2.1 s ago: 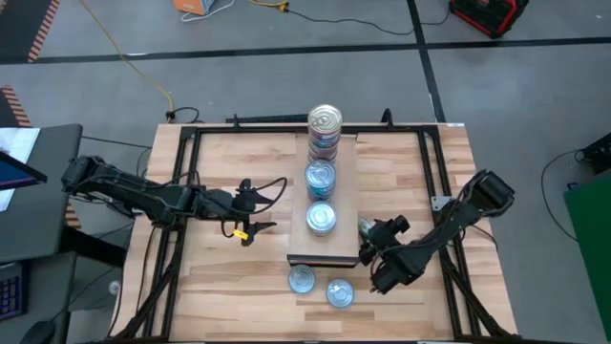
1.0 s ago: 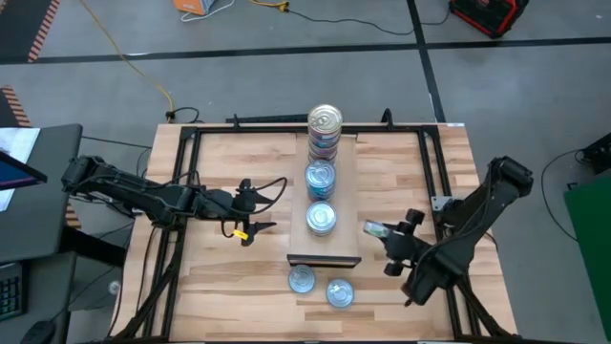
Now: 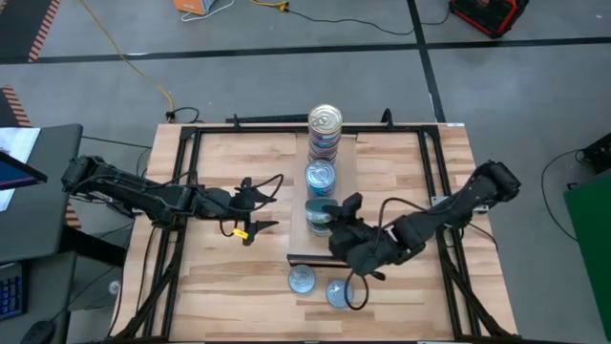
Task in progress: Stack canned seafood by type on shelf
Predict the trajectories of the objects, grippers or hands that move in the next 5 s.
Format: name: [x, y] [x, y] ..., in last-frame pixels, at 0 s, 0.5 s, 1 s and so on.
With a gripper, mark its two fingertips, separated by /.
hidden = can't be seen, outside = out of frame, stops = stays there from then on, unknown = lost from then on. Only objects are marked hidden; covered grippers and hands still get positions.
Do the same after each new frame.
green-labeled seafood can: [340, 292] [340, 292] [340, 292] [340, 292] [341, 292] [349, 288] [357, 285] [367, 279] [387, 265] [397, 253] [399, 243]
robot's right gripper: [324, 217]/[325, 207] [321, 221]/[323, 208] [322, 229]/[325, 208] [328, 271]/[329, 245] [353, 307]/[357, 286] [354, 293]/[365, 279] [356, 290]/[368, 277] [380, 270]/[395, 259] [404, 259]/[421, 249] [394, 269]/[407, 257] [389, 250]/[401, 237]

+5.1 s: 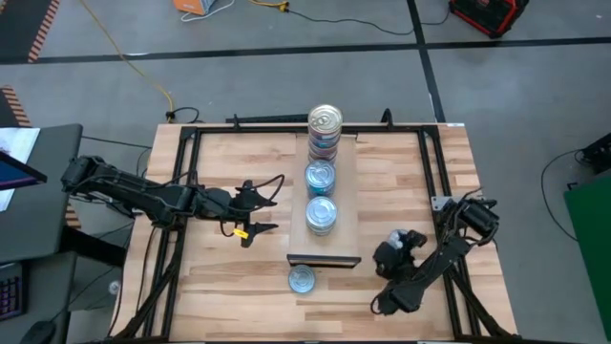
green-labeled seafood can: [399, 242] [401, 240] [400, 241] [396, 235] [391, 230] [386, 224] [395, 222] [409, 227] [417, 224] [424, 223] [429, 226]
robot's right gripper: [389, 243]/[400, 231] [390, 233]/[404, 220] [405, 251]/[422, 242] [408, 248]/[425, 240] [391, 235]/[407, 227] [386, 230]/[401, 222] [386, 240]/[401, 232] [392, 243]/[407, 234] [395, 237]/[404, 220] [412, 236]/[414, 218] [423, 235]/[421, 216]

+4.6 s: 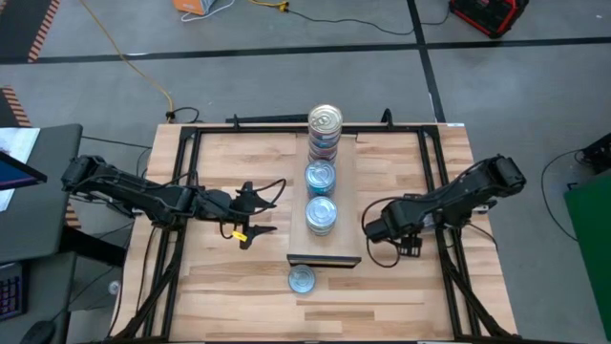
green-labeled seafood can: [424, 223] [431, 227] [433, 237] [435, 247] hidden hidden hidden hidden [412, 225] [413, 225] hidden
robot's right gripper: [417, 237]/[418, 219] [424, 235]/[422, 217] [415, 237]/[425, 223] [427, 257]/[442, 245] [434, 261]/[450, 251] [423, 255]/[438, 246] [405, 246]/[419, 237] [389, 237]/[399, 223] [400, 232]/[404, 216] [413, 234]/[413, 217] [413, 231]/[414, 222]

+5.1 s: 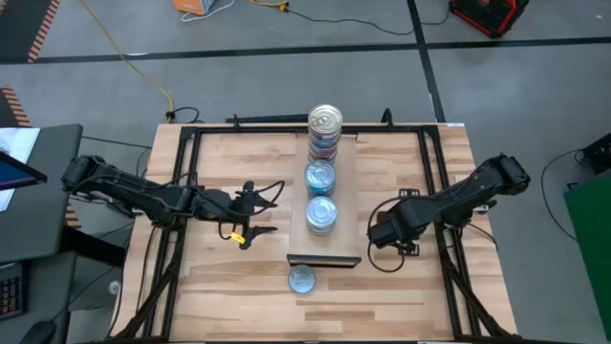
green-labeled seafood can: hidden [373, 203] [341, 193] [324, 187] [319, 179] [317, 172] [317, 176] [318, 175] stops
robot's left gripper: [278, 207]/[277, 228] [279, 211]/[276, 232] [279, 211]/[276, 233] [279, 212]/[275, 234] [279, 211]/[275, 232] [279, 211]/[275, 233] [279, 211]/[275, 233] [279, 211]/[275, 232] [279, 211]/[275, 232] [278, 211]/[275, 233] [270, 246]/[256, 266]
robot's right gripper: [409, 228]/[410, 218] [375, 209]/[376, 196] [341, 202]/[343, 188] [323, 197]/[322, 185] [321, 182]/[321, 172] [318, 178]/[319, 164] [317, 186]/[318, 167] [317, 189]/[320, 169] [320, 187]/[325, 167] [320, 195]/[326, 173] [320, 283]/[318, 257]

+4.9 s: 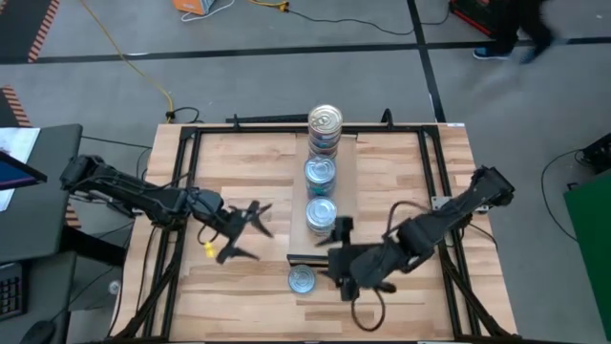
blue-labeled seafood can: [302, 279] [302, 279] [302, 279] [303, 279] [312, 281] [314, 282] [320, 282] [338, 282] [357, 281] [359, 279] [384, 267]
robot's right gripper: [318, 269]/[317, 243] [319, 316]/[317, 291] [310, 314]/[310, 293] [306, 301]/[307, 283] [333, 311]/[332, 291] [319, 304]/[322, 284] [319, 302]/[322, 283] [353, 304]/[358, 286] [362, 304]/[369, 286] [337, 312]/[340, 291] [354, 297]/[359, 278]

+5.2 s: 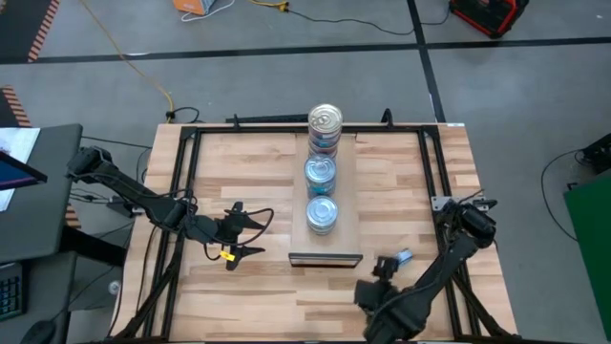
blue-labeled seafood can: [400, 259] [411, 254] hidden hidden hidden [422, 247] [401, 233] [377, 215] [360, 198] [342, 181] [329, 182]
robot's left gripper: [266, 229]/[265, 250] [266, 229]/[265, 250] [265, 228]/[265, 248] [265, 227]/[265, 248] [265, 227]/[264, 248] [264, 221]/[265, 242] [264, 221]/[265, 241] [265, 221]/[266, 241] [266, 187]/[273, 210] [278, 180]/[280, 203] [277, 208]/[279, 228]
robot's right gripper: [368, 289]/[373, 270] [383, 269]/[383, 251] [399, 260]/[398, 242] [418, 254]/[411, 237] [432, 251]/[423, 232] [429, 248]/[424, 236] [404, 243]/[407, 232] [380, 214]/[383, 206] [358, 171]/[361, 165] [338, 160]/[341, 156] [328, 172]/[331, 167]

